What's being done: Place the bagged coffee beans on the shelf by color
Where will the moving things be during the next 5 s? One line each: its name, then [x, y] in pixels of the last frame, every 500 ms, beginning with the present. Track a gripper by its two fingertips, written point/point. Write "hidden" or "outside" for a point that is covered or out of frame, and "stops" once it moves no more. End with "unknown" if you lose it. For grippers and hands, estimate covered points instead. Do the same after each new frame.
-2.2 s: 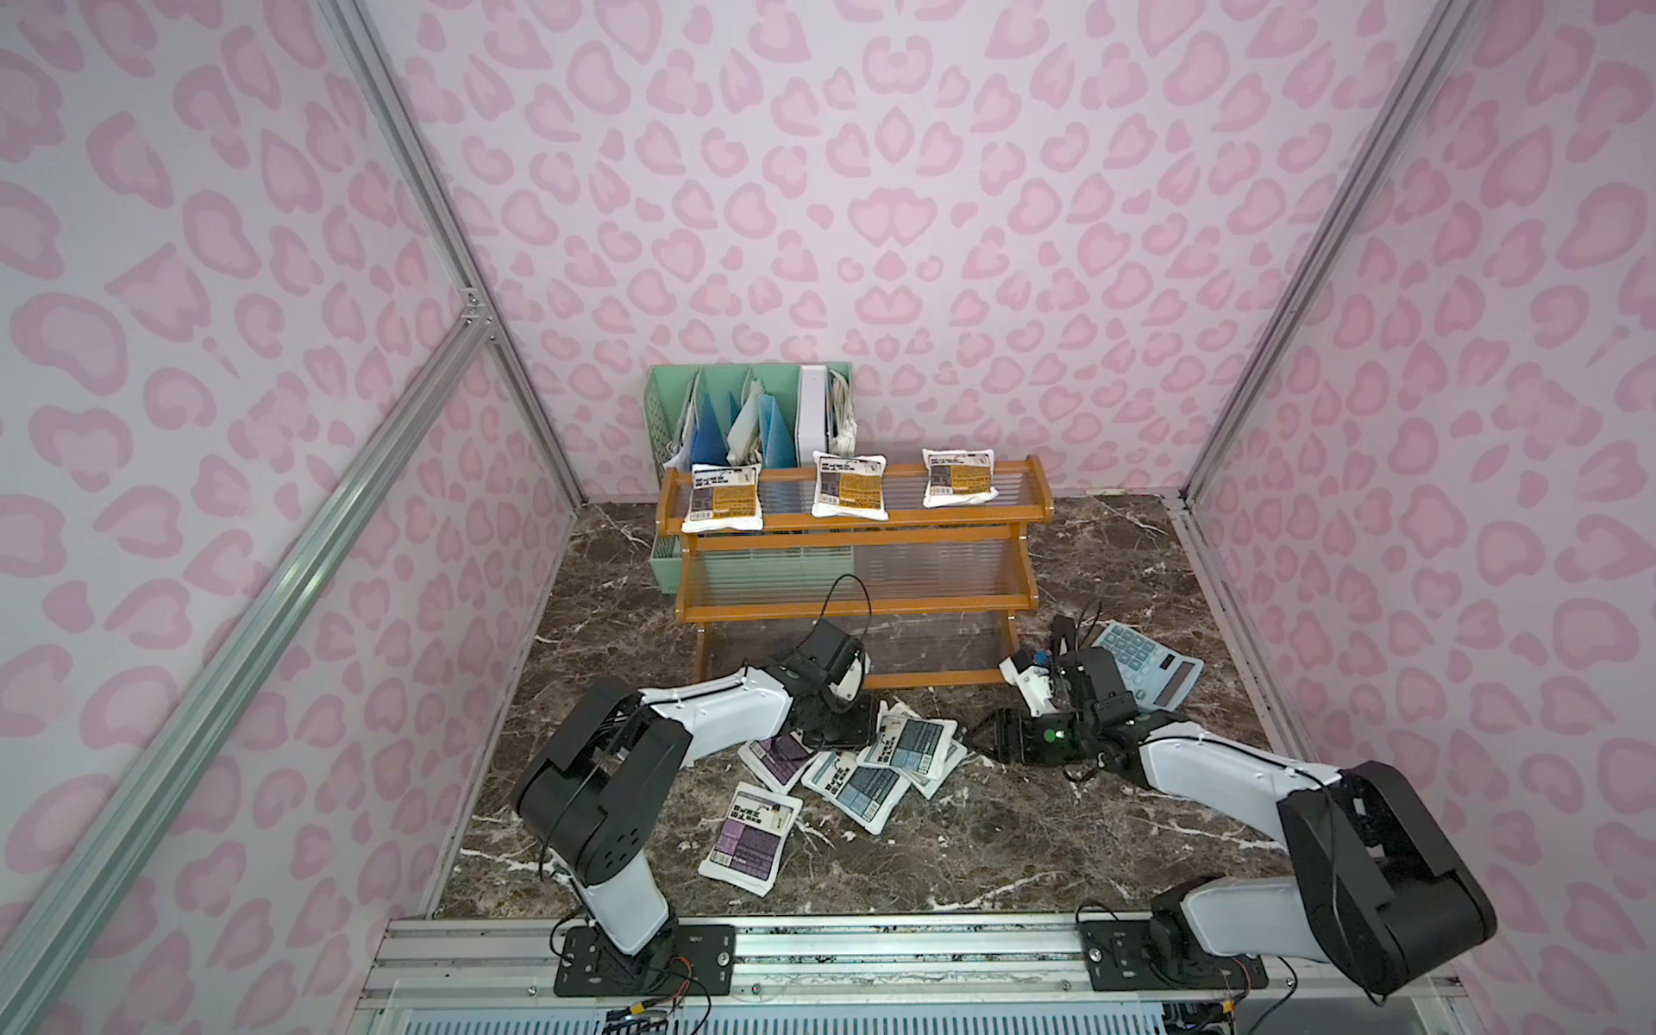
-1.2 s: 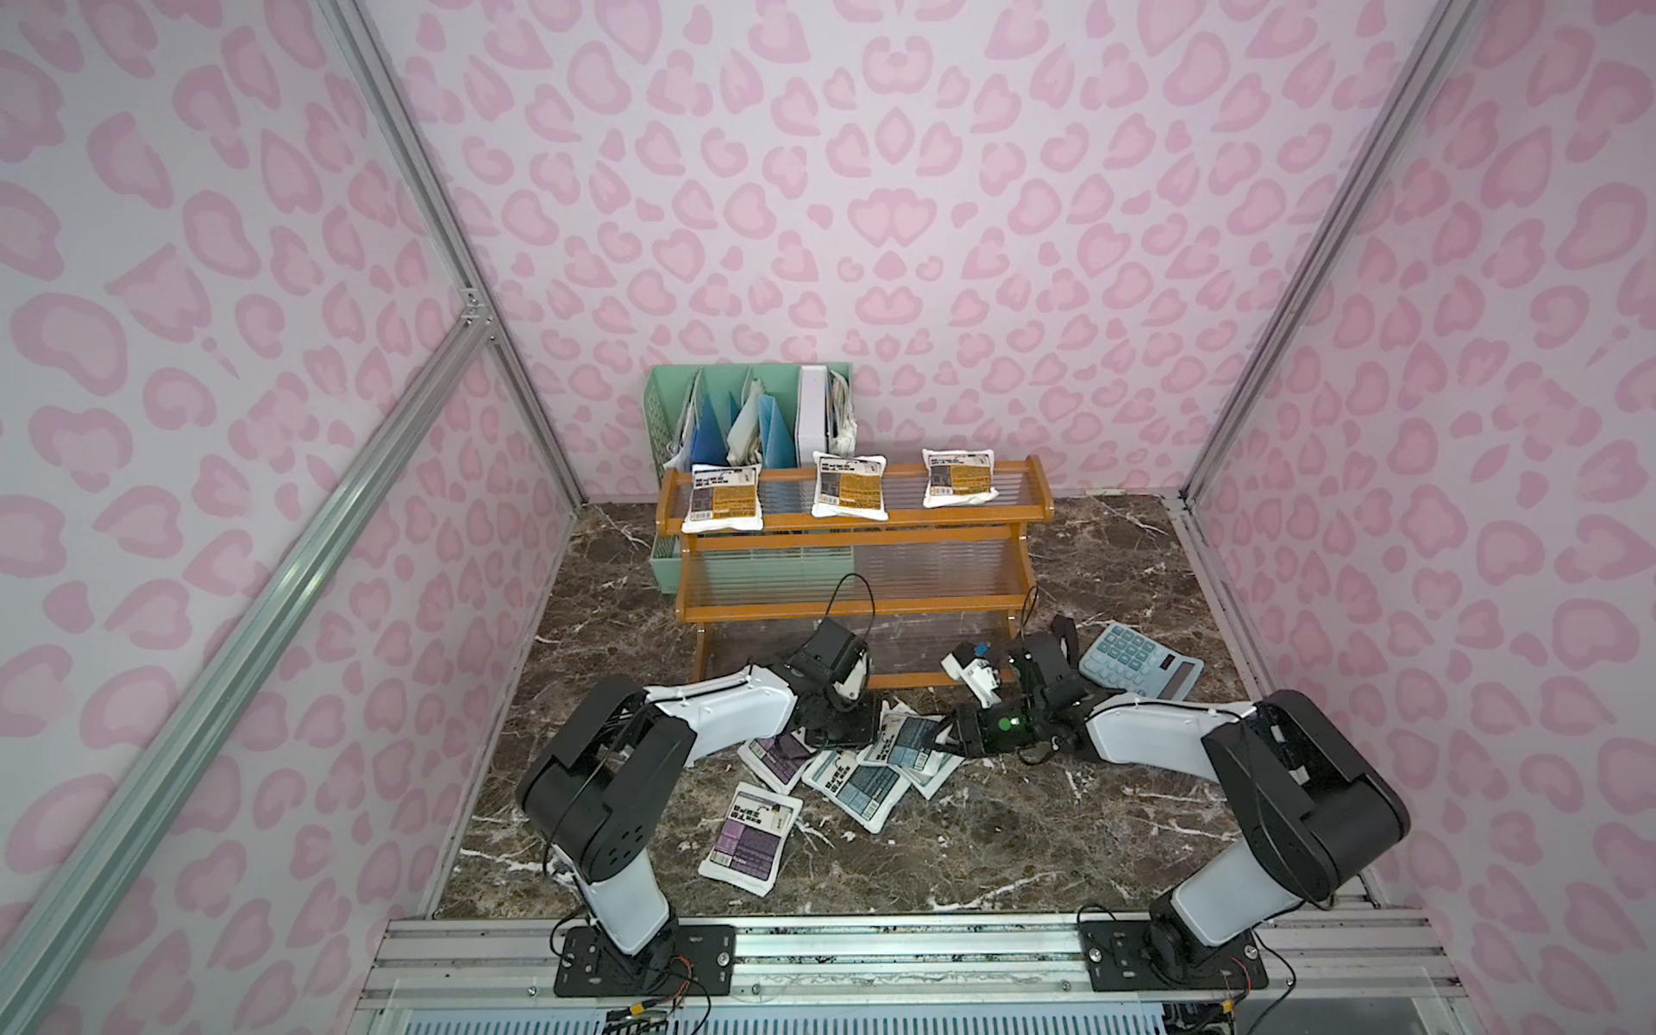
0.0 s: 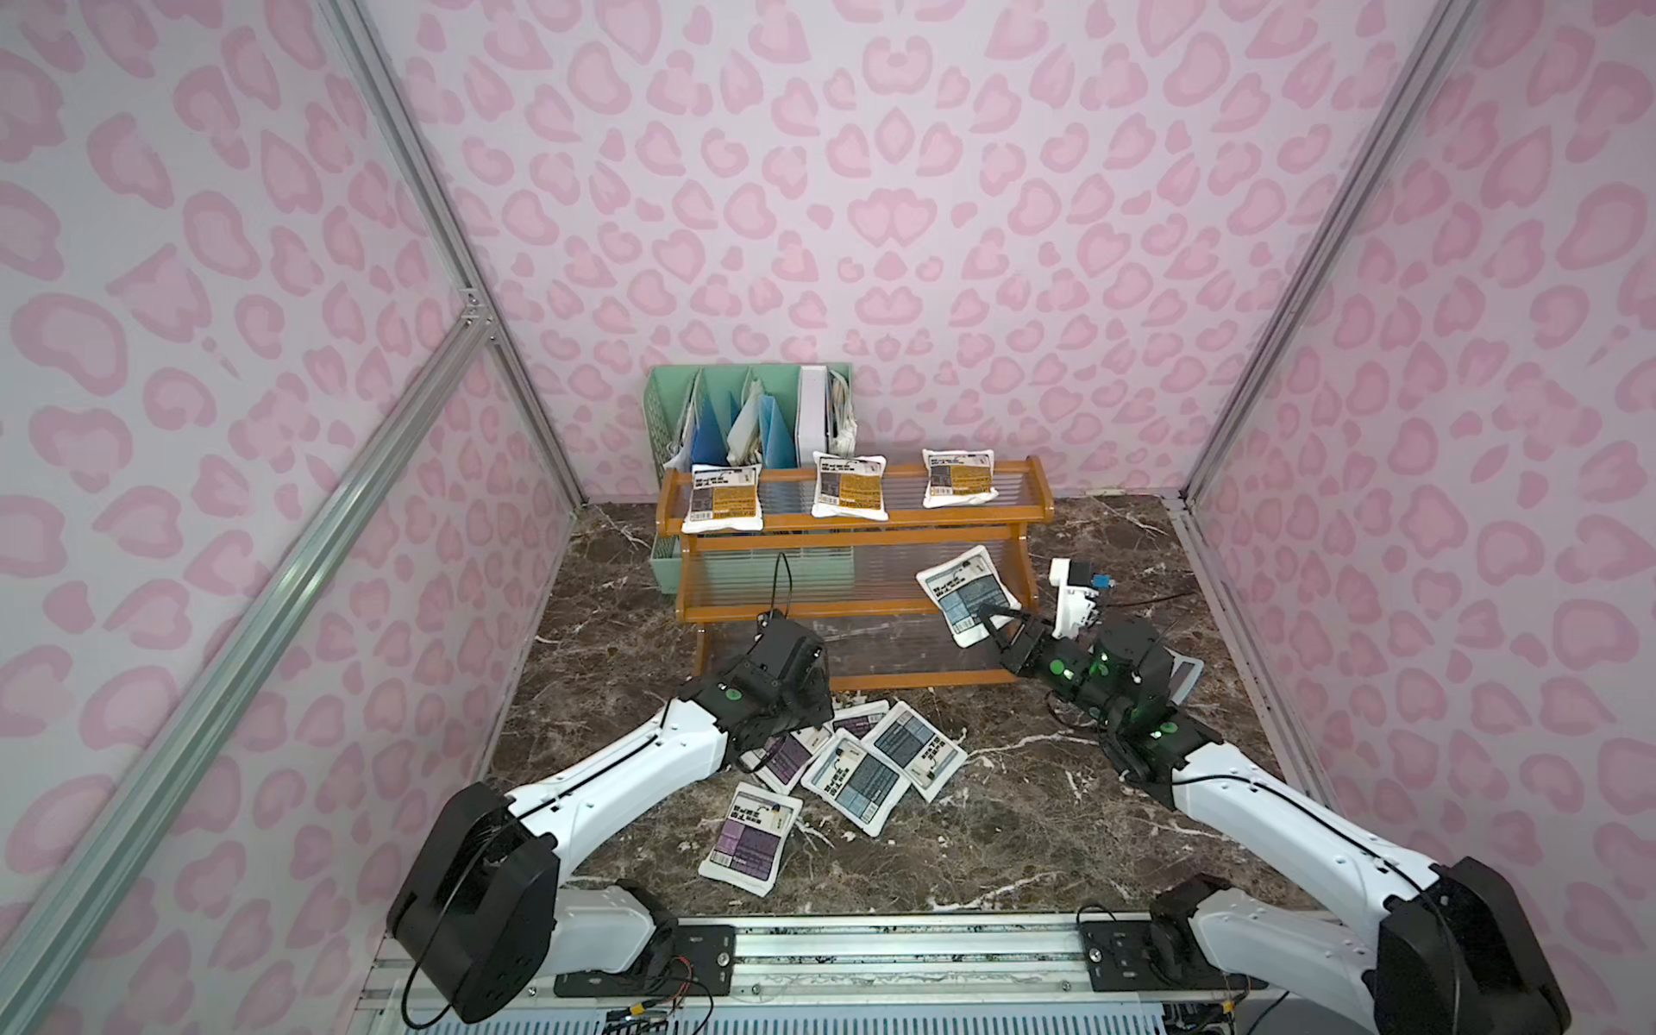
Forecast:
left gripper: [828, 719]/[828, 704] [819, 725]/[817, 709] [813, 726]/[810, 710] [816, 722]/[815, 707] [843, 726]/[846, 711] [882, 741]/[890, 726] [890, 742]/[898, 729] stops
right gripper: [988, 618]/[986, 608] [987, 596]/[984, 586] [977, 585]/[974, 573] [971, 618]/[969, 603] [968, 700]/[970, 682] [948, 759]/[956, 741] [932, 775]/[940, 757] [937, 789]/[943, 771] [939, 797]/[944, 779] [933, 804]/[938, 786] [926, 812]/[931, 794]

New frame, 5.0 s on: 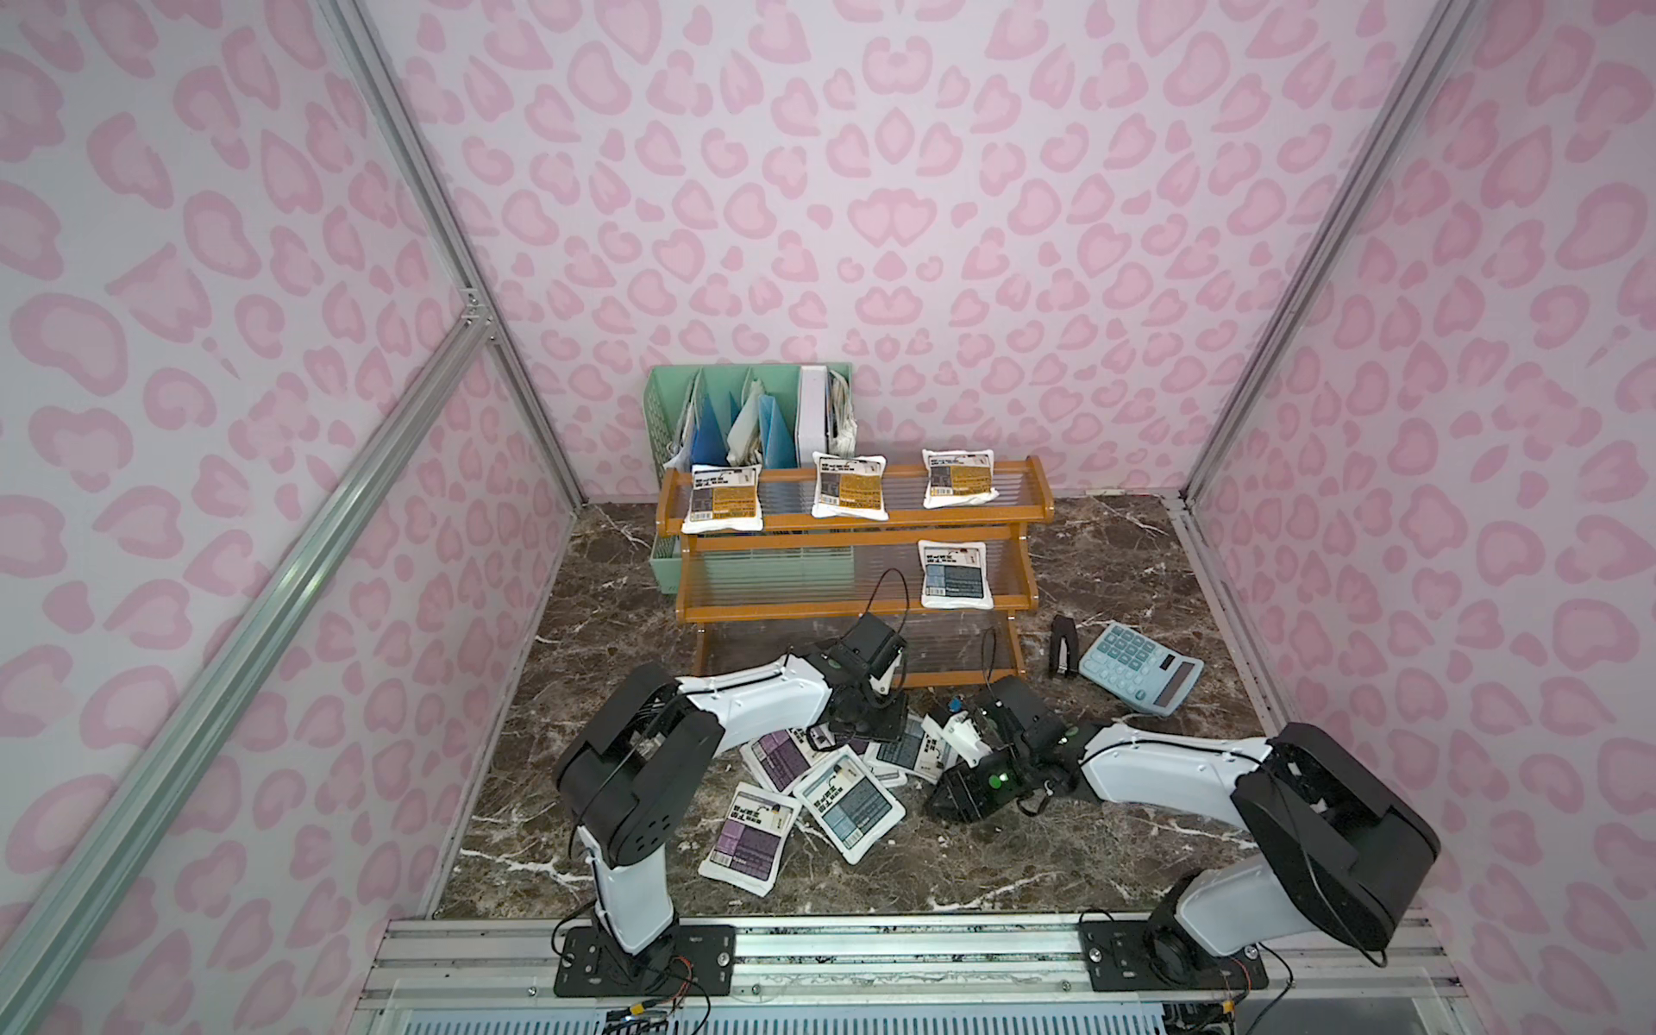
blue coffee bag: [908, 748] [913, 730] [916, 730] [919, 731] [924, 733] [931, 736] [938, 728] [925, 679] [899, 646] [872, 620] [861, 593]
blue coffee bag: [851, 805] [851, 805] [851, 805] [848, 808] [846, 816] [844, 831] stops
purple coffee bag: [859, 743] [862, 748] [862, 750] [865, 754] [869, 762] [874, 778] stops
left gripper: [893, 737]/[903, 730] [900, 766]/[911, 753] [893, 743]/[903, 730] [893, 739]/[903, 726] [896, 743]/[906, 730] [904, 756]/[914, 743] [890, 741]/[899, 717] [865, 720]/[881, 690] [851, 699]/[874, 674] [841, 658]/[854, 642] [843, 627]/[847, 615]
right gripper: [926, 812]/[931, 794] [929, 763]/[937, 748] [937, 761]/[944, 745] [940, 769]/[948, 752] [941, 770]/[948, 753] [940, 762]/[946, 746] [945, 748]/[949, 737] [933, 703]/[935, 693] [907, 670]/[910, 660] [899, 660]/[904, 644] [928, 663]/[932, 642]

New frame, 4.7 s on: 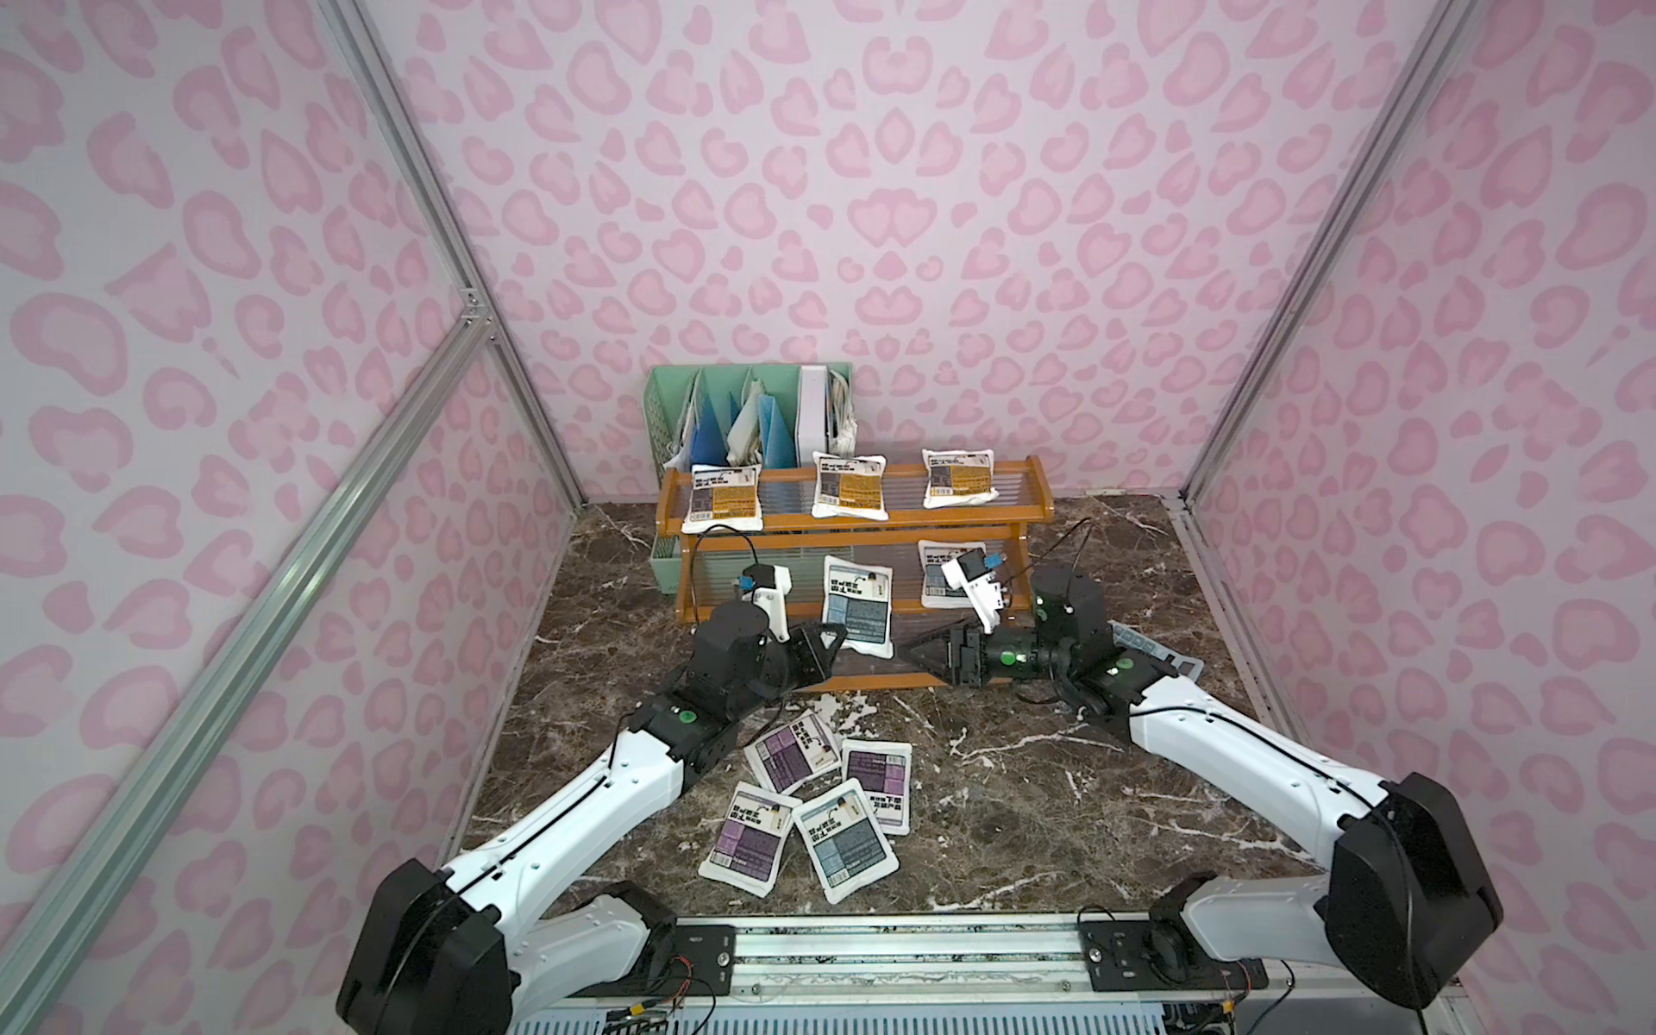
blue coffee bag: [844, 838] [844, 838] [844, 838] [844, 838] [844, 838] [844, 838] [848, 836] [855, 761] [831, 672] [812, 656] [810, 651]
left gripper: [838, 639]/[844, 629] [846, 619]/[849, 607] [842, 625]/[842, 607] [826, 655]/[823, 626] [817, 727]/[817, 695] [812, 826]/[819, 797] [818, 853]/[828, 829] [791, 801]/[797, 768] [775, 774]/[784, 731] [774, 752]/[788, 708] [774, 720]/[785, 683]
right gripper: [900, 657]/[906, 637] [947, 666]/[950, 646] [954, 692]/[958, 672] [931, 737]/[937, 719] [906, 780]/[913, 762] [880, 822]/[886, 802] [870, 832]/[873, 819] [878, 766]/[878, 756] [854, 685]/[854, 676] [835, 669]/[835, 661] [834, 666]/[834, 656]

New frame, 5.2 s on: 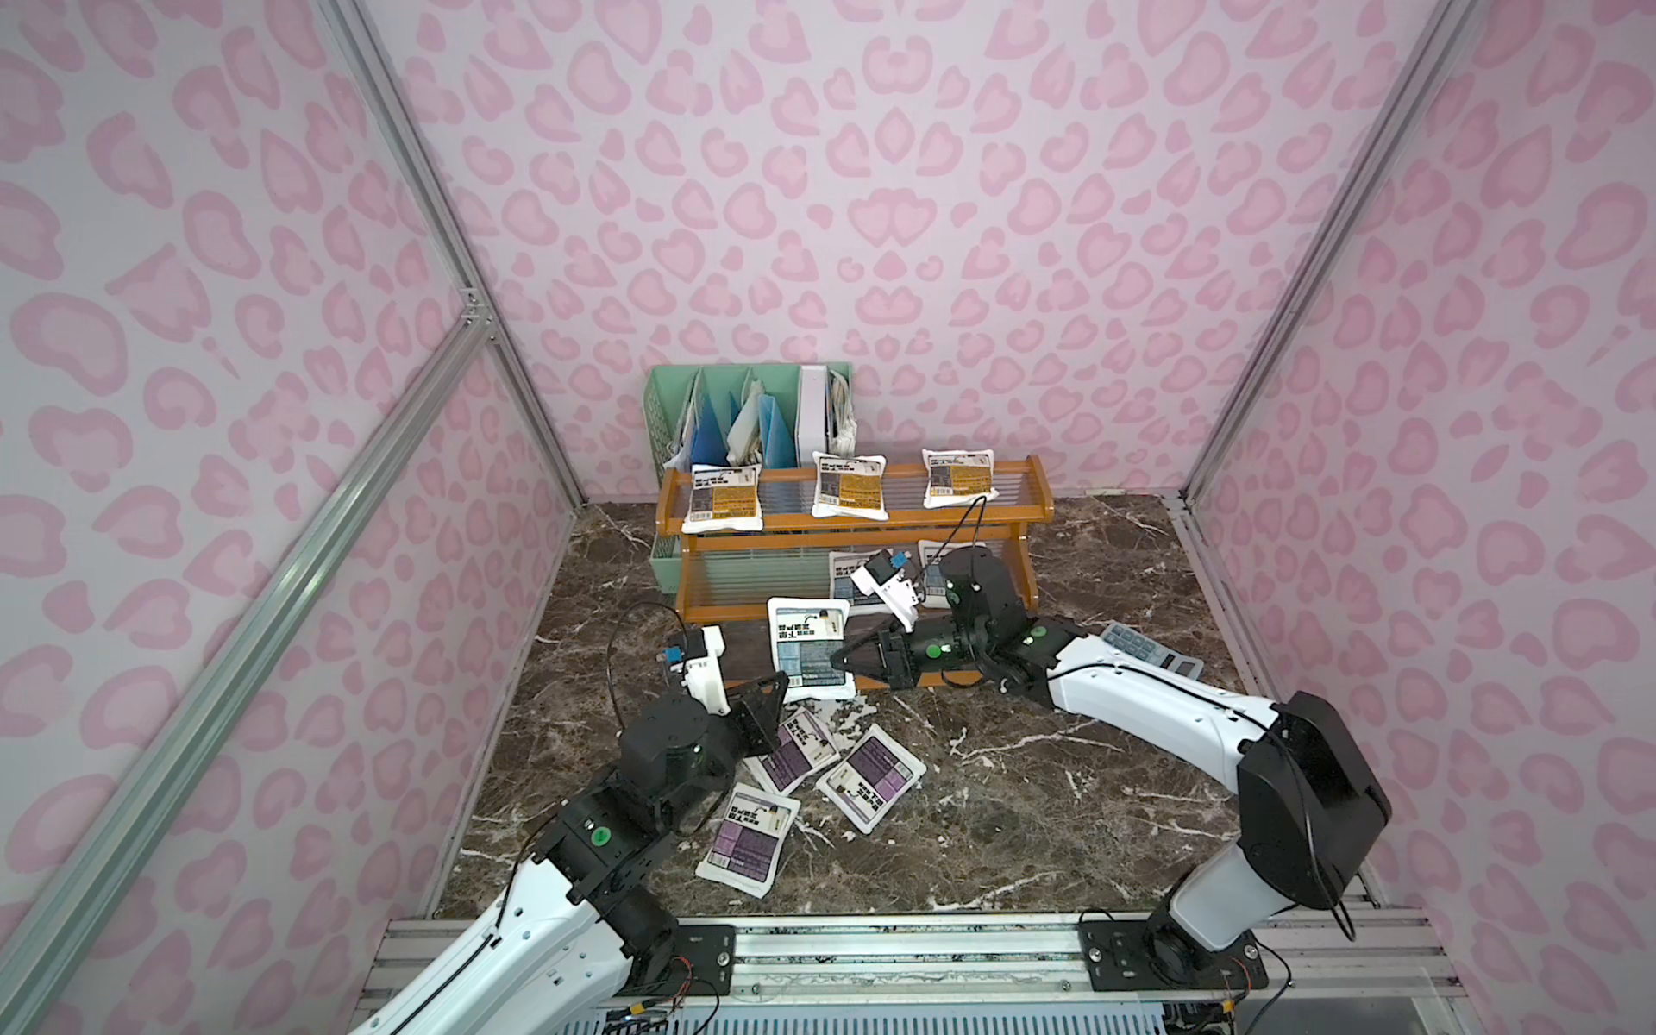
blue coffee bag: [810, 649] [771, 605] [766, 580] [763, 567] [761, 580] stops
left gripper: [774, 709]/[784, 675] [755, 647]/[758, 634] [753, 616]/[750, 605] [768, 604]/[760, 593] [765, 633]/[747, 601] [749, 668]/[733, 637] [787, 725]/[781, 697] [820, 767]/[822, 741] [833, 775]/[838, 751] [846, 782]/[853, 761] [850, 796]/[857, 777]
right gripper: [833, 665]/[833, 655] [825, 649]/[831, 629] [851, 652]/[859, 634] [868, 652]/[876, 634] [882, 675]/[889, 655] [899, 707]/[907, 689] [905, 737]/[911, 719] [903, 764]/[908, 746] stops

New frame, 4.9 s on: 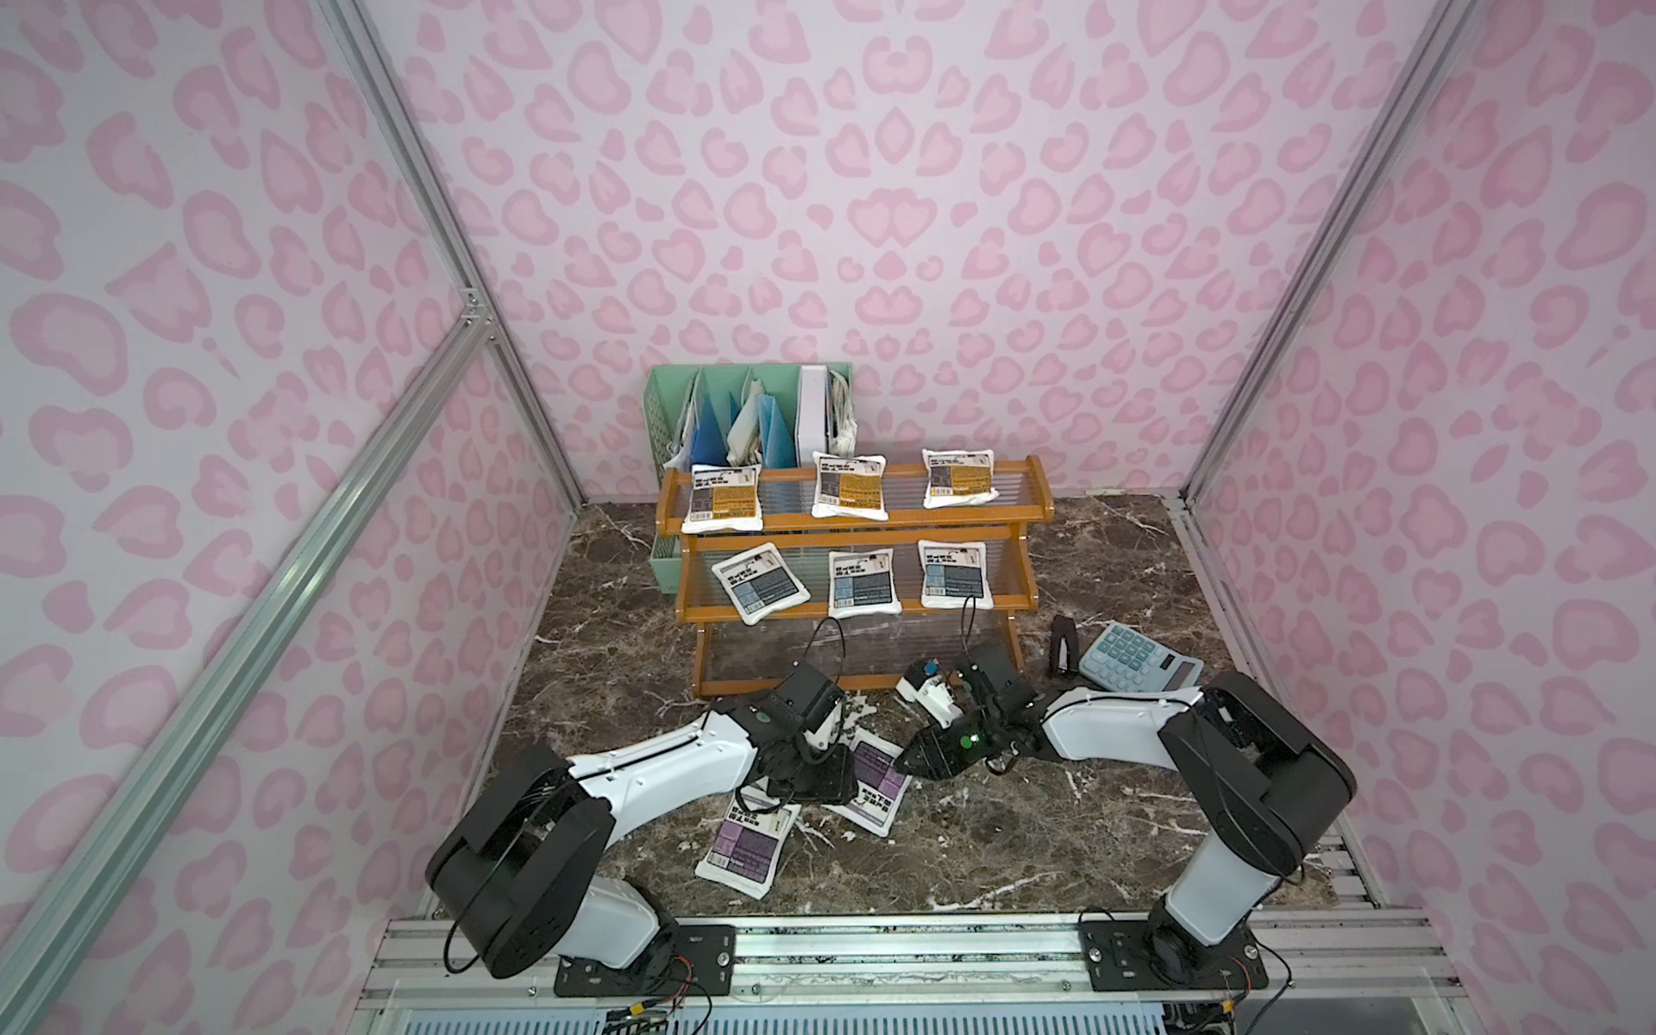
purple coffee bag: [869, 781] [869, 780] [811, 732] [751, 677] [747, 659] [754, 646] stops
left gripper: [849, 797]/[856, 776] [849, 785]/[853, 775] [808, 757]/[810, 746] [771, 704]/[769, 694] [773, 682]/[770, 672] [783, 667]/[778, 654] [799, 678]/[788, 655] [791, 743]/[799, 721] [779, 768]/[792, 748] stops
right gripper: [895, 771]/[900, 753] [904, 770]/[910, 751] [907, 760]/[915, 742] [904, 747]/[912, 729] [910, 754]/[917, 736] [916, 759]/[921, 741] [906, 764]/[912, 746] [862, 766]/[869, 748] [850, 762]/[855, 743] [842, 754]/[848, 736] [837, 745]/[842, 729]

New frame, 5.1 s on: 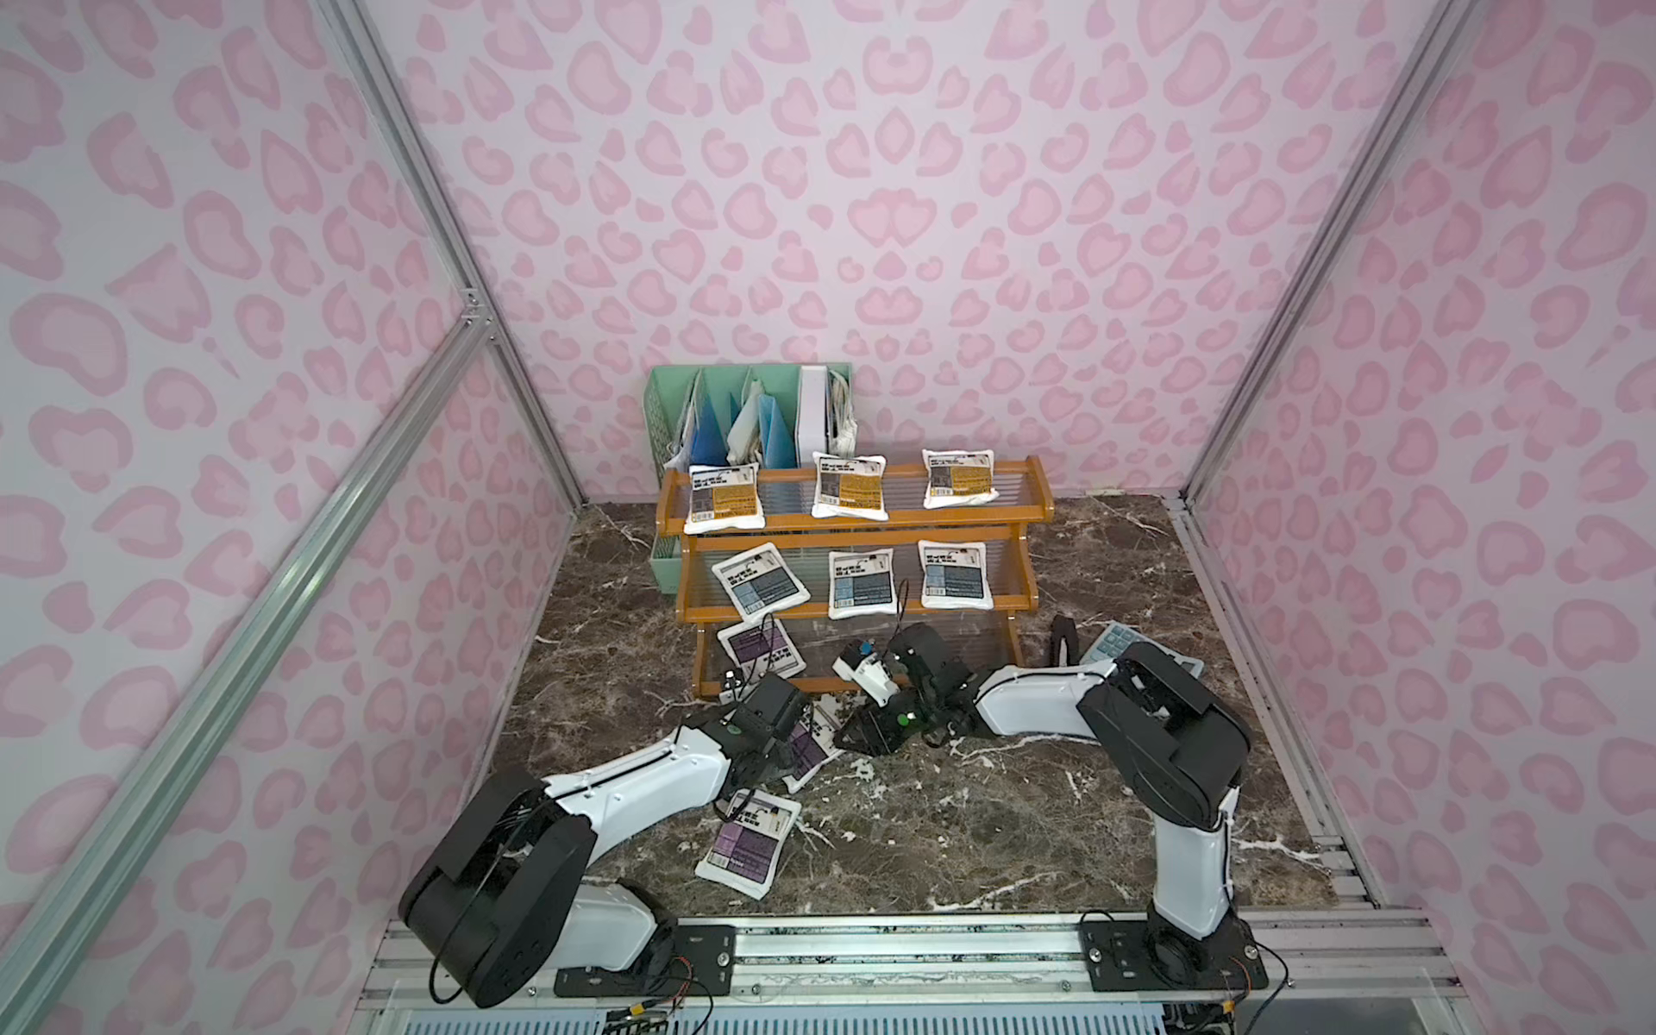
purple coffee bag: [800, 745] [807, 745] [870, 692] [937, 631] [969, 632] [974, 634] [956, 635] [949, 634] [937, 659] [948, 668] [952, 668]
left gripper: [781, 771]/[794, 753] [784, 771]/[797, 753] [779, 759]/[795, 735] [772, 761]/[788, 736] [765, 770]/[781, 743] [763, 774]/[779, 746] [758, 784]/[775, 759] [731, 822]/[762, 803] [718, 852]/[767, 836] stops
right gripper: [836, 743]/[841, 727] [841, 748]/[844, 737] [901, 701]/[904, 691] [958, 654]/[961, 643] [979, 653]/[982, 643] [977, 656]/[980, 643] [956, 660]/[963, 639] [922, 672]/[936, 652] [895, 725]/[906, 704] [906, 736]/[916, 716] [908, 732]/[919, 714]

